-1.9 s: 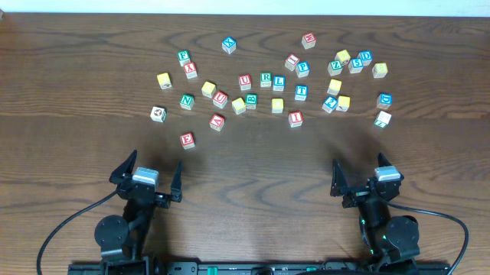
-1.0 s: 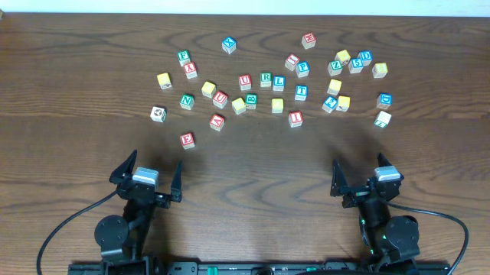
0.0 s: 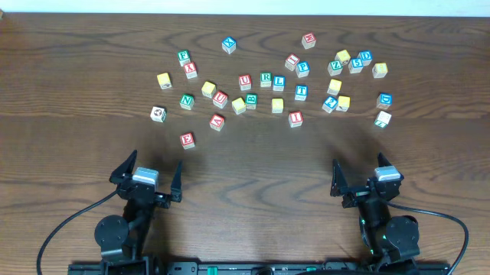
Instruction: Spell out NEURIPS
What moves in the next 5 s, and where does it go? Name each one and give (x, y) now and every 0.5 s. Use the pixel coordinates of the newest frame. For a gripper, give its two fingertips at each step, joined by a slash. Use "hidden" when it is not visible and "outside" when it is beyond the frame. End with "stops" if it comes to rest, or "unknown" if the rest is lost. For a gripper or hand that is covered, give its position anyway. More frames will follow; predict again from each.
left gripper: (136, 150)/(181, 160) (137, 152)/(182, 162) (127, 136)/(174, 140) (118, 112)/(166, 111) (119, 108)/(166, 106) (133, 90)/(179, 90) (145, 80)/(188, 81) (147, 81)/(189, 82) (154, 83)/(194, 85) (168, 92)/(204, 94) (171, 98)/(204, 100)

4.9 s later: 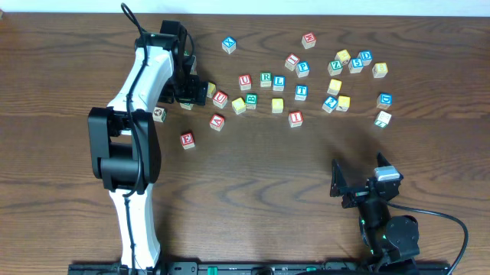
left gripper: (171, 97)/(204, 99) (171, 100)/(203, 102) (171, 100)/(204, 102) (171, 99)/(204, 101) (173, 100)/(201, 102) (176, 101)/(197, 103) (177, 101)/(195, 103) (178, 101)/(194, 103) (178, 101)/(193, 104) (177, 97)/(191, 99) (174, 97)/(189, 99)

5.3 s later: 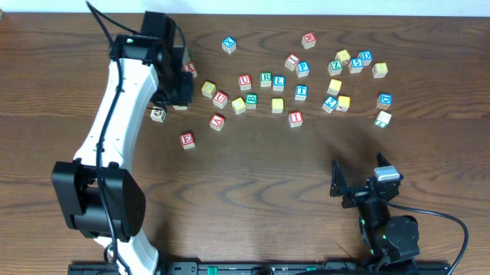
left gripper: (172, 100)/(188, 102) (193, 127)/(209, 129) (202, 145)/(218, 146) (210, 151)/(225, 152) (214, 152)/(228, 153) (213, 154)/(228, 155) (213, 155)/(227, 156) stops

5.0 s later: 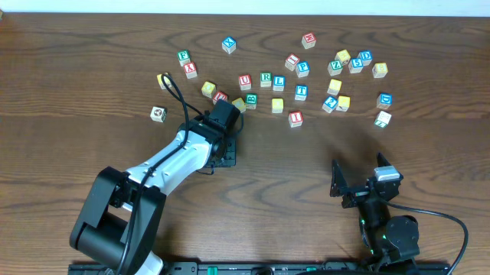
left gripper: (213, 158)/(227, 159) (213, 158)/(227, 159) (212, 158)/(230, 159) (212, 159)/(231, 160) (211, 159)/(230, 161) (210, 160)/(230, 162) (210, 155)/(230, 156) (200, 145)/(221, 144) (181, 140)/(201, 135) stops

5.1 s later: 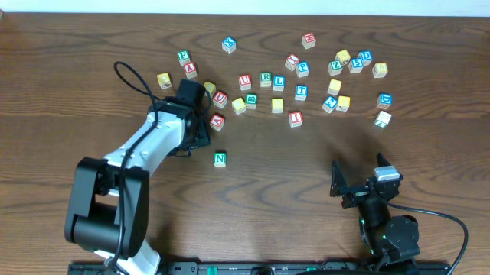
left gripper: (180, 142)/(201, 139) (180, 142)/(201, 139) (180, 142)/(201, 139) (180, 142)/(201, 139) (180, 141)/(201, 138) (180, 143)/(201, 140) (180, 143)/(198, 140) (181, 142)/(196, 139) (181, 142)/(196, 139) (179, 142)/(194, 139) (171, 146)/(188, 142)

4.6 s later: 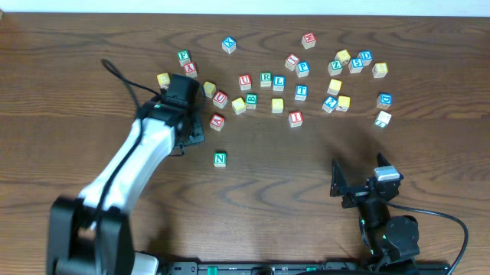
left gripper: (177, 139)/(192, 135) (170, 148)/(187, 144) (204, 157)/(219, 156) (233, 163)/(248, 166) (234, 161)/(248, 163) (232, 161)/(247, 162) (235, 163)/(250, 163) stops

